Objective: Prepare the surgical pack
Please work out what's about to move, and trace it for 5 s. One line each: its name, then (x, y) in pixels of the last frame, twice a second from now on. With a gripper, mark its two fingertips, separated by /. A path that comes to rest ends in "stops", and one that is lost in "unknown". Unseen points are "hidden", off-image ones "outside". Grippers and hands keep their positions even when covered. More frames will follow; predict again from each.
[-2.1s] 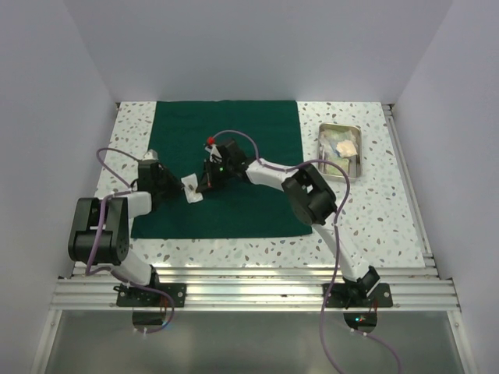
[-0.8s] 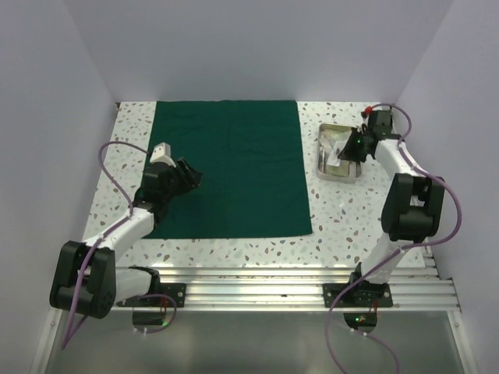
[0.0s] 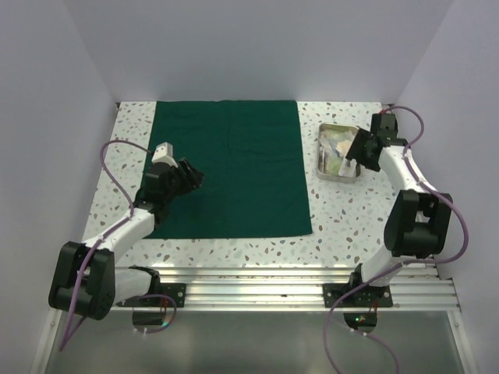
small white packet: (348, 165) (349, 165) (349, 165) (347, 163) (346, 165) (344, 168) (341, 170) (332, 174) (290, 191) (264, 196) (260, 197)
metal tray with supplies: (339, 152) (339, 152) (340, 152) (339, 149) (338, 152) (337, 155) (333, 156) (324, 160) (281, 177) (259, 180) (258, 179)
robot's right gripper: (350, 159)/(366, 166) (357, 156)/(367, 160) (356, 156)/(363, 158) (359, 157)/(361, 157) (357, 161)/(358, 161) (358, 161)/(358, 161) (351, 168)/(352, 169) (348, 164)/(349, 164) (300, 182)/(301, 183) (277, 188)/(277, 188) (262, 176)/(277, 188)

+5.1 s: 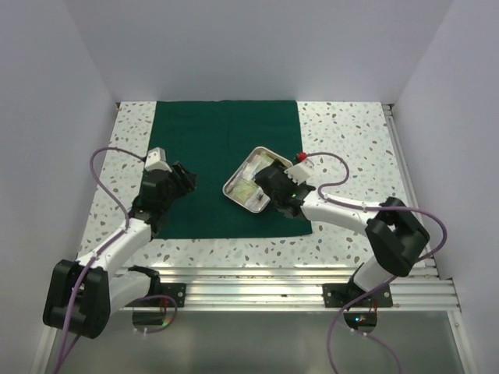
small white packet: (260, 197) (260, 197) (260, 197) (260, 196) (264, 201) (276, 213) (275, 215) (274, 214) (261, 211) (257, 210) (256, 210)
metal tray with supplies: (258, 179) (258, 179) (258, 179) (258, 179) (266, 183) (287, 197) (286, 199) (286, 199) (276, 197) (272, 196) (272, 196)
green surgical drape: (225, 167) (225, 167) (225, 167) (225, 167) (236, 169) (268, 174) (269, 175) (270, 175) (266, 175) stops
robot's left gripper: (181, 180)/(194, 175) (155, 186)/(173, 174) (140, 198)/(156, 183) (141, 209)/(155, 194) (144, 203)/(158, 189) (154, 190)/(169, 178) (158, 187)/(168, 179) (164, 175)/(164, 175) (159, 160)/(159, 160) (141, 164)/(153, 153) (168, 156)/(183, 147)
robot's right gripper: (263, 175)/(279, 187) (295, 136)/(309, 145) (294, 140)/(304, 147) (289, 138)/(295, 143) (305, 147)/(305, 147) (325, 189)/(325, 189) (329, 188)/(329, 188) (347, 181)/(355, 192) (347, 166)/(354, 176) (313, 160)/(327, 166) (302, 185)/(313, 186)

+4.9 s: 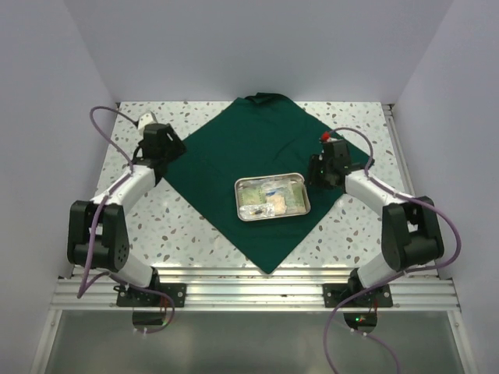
small white packet: (257, 210) (254, 207) (248, 203) (246, 202) (246, 202) (246, 202) (246, 202) (246, 202) (246, 202) (246, 201) hidden
metal tray with supplies: (272, 196) (271, 193) (264, 190) stops
green surgical drape: (264, 175) (264, 175) (264, 175) (264, 175) (264, 175) (264, 175) (264, 175) (264, 174) (264, 167) (264, 165) (264, 162)
robot's left gripper: (165, 154)/(180, 145) (173, 165)/(188, 158) (185, 170)/(199, 164) (183, 169)/(198, 163) (180, 165)/(195, 158) (179, 164)/(195, 157) (179, 165)/(195, 159) (179, 165)/(195, 159) (180, 165)/(195, 159) (191, 166)/(206, 162) (208, 167)/(223, 164)
robot's right gripper: (305, 182)/(315, 184) (302, 190)/(303, 190) (296, 187)/(296, 187) (293, 186)/(303, 187) (276, 204)/(290, 198) (265, 266)/(277, 255) (263, 275)/(273, 265) (268, 264)/(268, 264) (261, 214)/(261, 213) (259, 184)/(259, 184) (263, 175)/(263, 175)

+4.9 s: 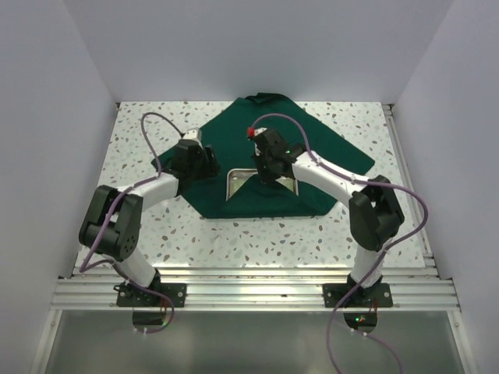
robot's left gripper: (204, 170)/(219, 168) (215, 161)/(229, 160) (228, 160)/(239, 162) (239, 161)/(245, 163) (247, 164)/(247, 164) (248, 162)/(248, 162) stops
robot's right gripper: (263, 178)/(263, 178) (260, 168)/(260, 168) (259, 161)/(260, 161) (257, 160)/(258, 160) (255, 159)/(267, 156) (253, 156)/(265, 153) (253, 156)/(264, 154) (255, 153)/(264, 152) (259, 155)/(259, 155) (257, 157)/(267, 157) (256, 148)/(266, 150)

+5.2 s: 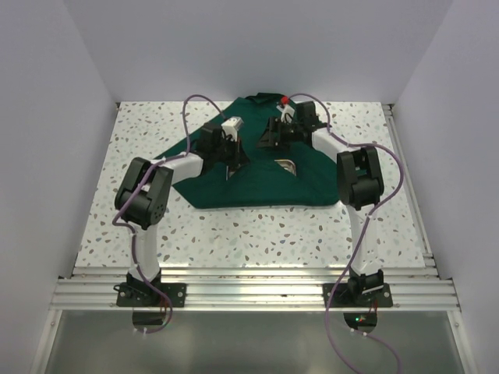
robot's left gripper: (249, 160)/(249, 160) (249, 153)/(249, 153) (249, 151)/(249, 151) (250, 151)/(250, 151) (249, 151)/(249, 151) (250, 151)/(250, 151) (250, 151)/(250, 151) (241, 146)/(248, 148) (204, 137)/(212, 136) (171, 153)/(180, 149) (150, 167)/(159, 160)
robot's right gripper: (256, 147)/(266, 149) (257, 148)/(266, 152) (256, 148)/(262, 154) (257, 143)/(259, 148) (257, 139)/(258, 143) (257, 141)/(259, 144) (259, 142)/(259, 142) (262, 150)/(262, 150) (261, 157)/(261, 157) stops

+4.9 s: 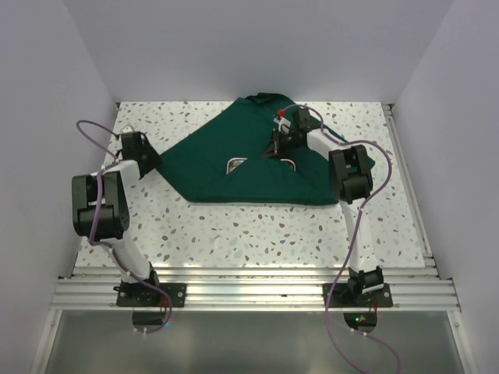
green surgical drape: (264, 157) (264, 157) (265, 157) (271, 156) (277, 156) (283, 156) (287, 156) (288, 156) (290, 156) stops
robot's left gripper: (151, 166)/(160, 159) (153, 163)/(158, 159) (157, 158)/(157, 158) (177, 141)/(177, 141) (210, 119)/(210, 119) (252, 117)/(252, 117) (282, 125)/(282, 125) (293, 133)/(293, 133) (294, 131)/(294, 131) (294, 134)/(294, 134) (294, 129)/(294, 129)

